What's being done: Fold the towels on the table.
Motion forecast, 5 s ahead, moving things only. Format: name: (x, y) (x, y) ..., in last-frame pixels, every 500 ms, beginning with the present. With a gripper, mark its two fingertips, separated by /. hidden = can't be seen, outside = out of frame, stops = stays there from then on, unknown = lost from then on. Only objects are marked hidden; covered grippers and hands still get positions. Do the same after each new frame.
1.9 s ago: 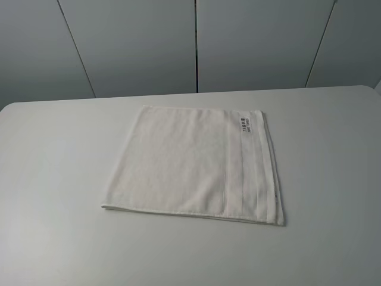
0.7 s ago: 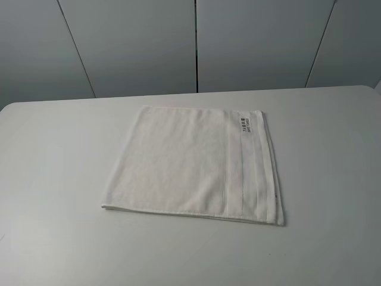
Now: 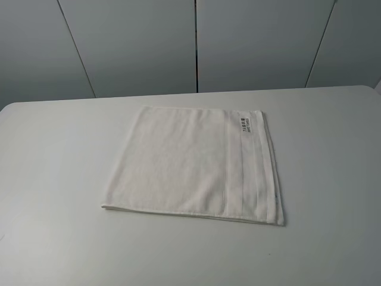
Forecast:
left gripper: outside outside outside outside outside (62, 158)/(42, 127) (96, 208)/(92, 170) (110, 225)/(105, 192) (111, 224)/(107, 194) stops
right gripper: outside outside outside outside outside (320, 138)/(316, 129) (297, 160)/(291, 151) (295, 160)/(289, 151) (299, 165)/(293, 157) (291, 173)/(304, 129) (272, 222)/(269, 174)

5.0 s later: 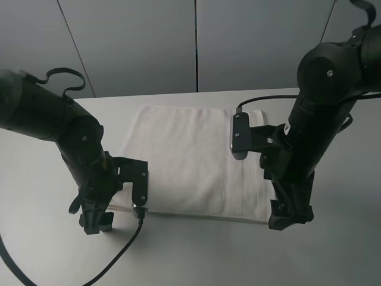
left gripper: (111, 225)/(108, 196) (111, 225)/(108, 196) (111, 225)/(108, 196) (111, 225)/(108, 196) (111, 225)/(108, 196) (115, 215)/(114, 204) (117, 203)/(117, 198) (116, 196)/(116, 192) (110, 190)/(109, 185) (110, 168)/(108, 163) (112, 151)/(110, 147)
right gripper: (271, 226)/(266, 178) (273, 241)/(268, 200) (276, 244)/(272, 209) (269, 225)/(268, 213) (261, 209)/(261, 203) (260, 208)/(260, 203) (259, 208)/(258, 203) (265, 211)/(265, 205) (267, 208)/(268, 202) (266, 188)/(268, 181) (265, 167)/(267, 162)

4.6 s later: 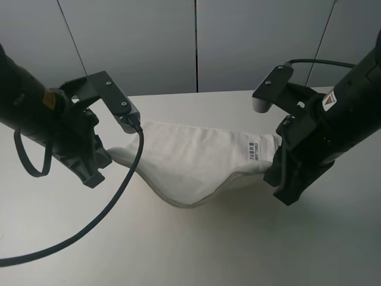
white towel: (195, 160) (196, 157) (197, 153) (197, 150) (198, 151) (198, 149) (200, 145) (203, 142) (204, 148) stops
left gripper: (111, 160)/(108, 155) (113, 148)/(110, 143) (115, 136)/(113, 132) (119, 127)/(116, 123) (129, 127)/(126, 123) (130, 125)/(126, 121) (134, 119)/(130, 116) (140, 115)/(136, 111) (146, 118)/(139, 107) (135, 114)/(130, 101) (135, 128)/(131, 116)
right gripper: (266, 179)/(267, 173) (264, 163)/(266, 157) (263, 146)/(265, 141) (261, 132)/(264, 127) (257, 132)/(261, 127) (252, 131)/(255, 126) (252, 127)/(256, 122) (253, 123)/(257, 118) (243, 126)/(247, 114) (233, 128)/(235, 113) (248, 141)/(245, 126)

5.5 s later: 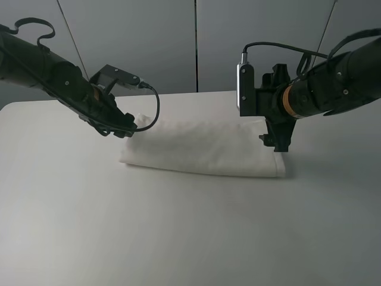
left gripper: (135, 128)/(131, 116) (136, 128)/(131, 117) (136, 136)/(113, 125) (131, 134)/(103, 130) (131, 137)/(103, 134) (132, 141)/(105, 138) (133, 144)/(107, 140) stops
right gripper: (261, 138)/(262, 98) (257, 115)/(265, 89) (270, 130)/(299, 112) (266, 144)/(306, 133) (257, 143)/(299, 136) (253, 137)/(296, 136) (255, 132)/(297, 138) (254, 134)/(294, 139) (252, 140)/(292, 140) (251, 142)/(290, 142) (250, 144)/(289, 144)

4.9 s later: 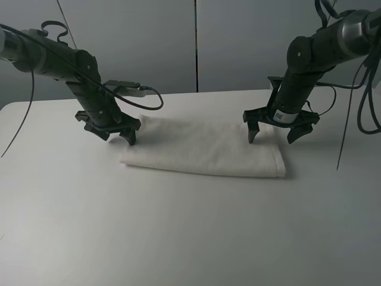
white towel: (204, 148) (204, 148) (202, 148) (202, 148) (201, 147) (185, 145) (174, 144) (169, 141) (168, 140) (164, 141) (163, 142)
left gripper: (132, 145)/(107, 140) (132, 145)/(107, 140) (132, 145)/(107, 140) (132, 145)/(107, 140) (133, 145)/(107, 141) (132, 146)/(106, 141) (132, 147)/(106, 142) (132, 147)/(107, 142) (133, 147)/(108, 142) (133, 147)/(108, 142) (134, 131)/(109, 127)
right gripper: (250, 143)/(289, 143) (249, 146)/(287, 147) (251, 148)/(270, 144) (251, 143)/(265, 138) (250, 137)/(259, 133) (214, 124)/(221, 122) (186, 119)/(193, 117) (166, 113)/(173, 112) (163, 109)/(170, 109) (152, 111)/(159, 111) (150, 116)/(157, 116)

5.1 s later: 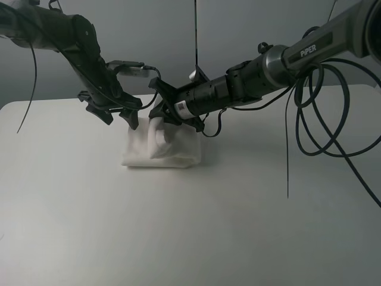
left gripper: (135, 129)/(110, 124) (138, 100)/(113, 96) (139, 97)/(114, 94) (122, 86)/(94, 81) (83, 58)/(50, 48) (44, 30)/(5, 16) outside outside outside outside outside
right gripper: (150, 117)/(157, 117) (153, 118)/(160, 118) (134, 114)/(160, 128) (153, 105)/(178, 115) (202, 78)/(214, 79) (251, 52)/(250, 43) (330, 103)/(326, 90) outside outside outside outside

